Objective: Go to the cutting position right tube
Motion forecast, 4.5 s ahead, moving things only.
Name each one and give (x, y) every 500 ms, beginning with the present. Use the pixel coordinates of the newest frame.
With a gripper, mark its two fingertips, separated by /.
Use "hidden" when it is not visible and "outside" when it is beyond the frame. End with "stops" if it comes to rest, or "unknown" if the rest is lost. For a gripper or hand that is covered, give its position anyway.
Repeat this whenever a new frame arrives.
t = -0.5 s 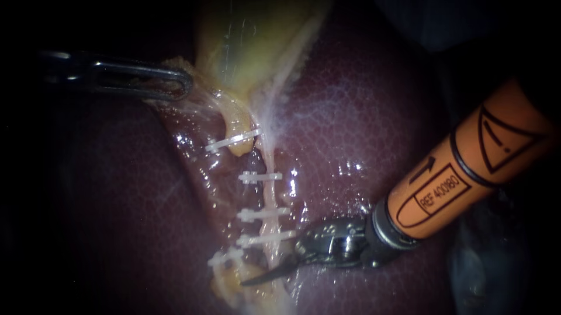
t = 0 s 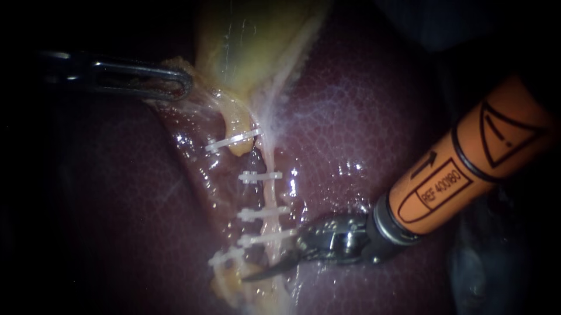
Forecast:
pale pink tube with white clips: (270, 201) (271, 201) (272, 201) (266, 199) (252, 198) (248, 198) (246, 198) (249, 198) stops
right gripper: (241, 280)/(244, 280) (244, 257)/(247, 256) (247, 234)/(251, 233) (245, 213)/(252, 209) (233, 214)/(238, 192) (220, 217)/(214, 190) (215, 211)/(205, 191) (215, 209)/(204, 188) (214, 206)/(202, 186) (214, 204)/(201, 185)

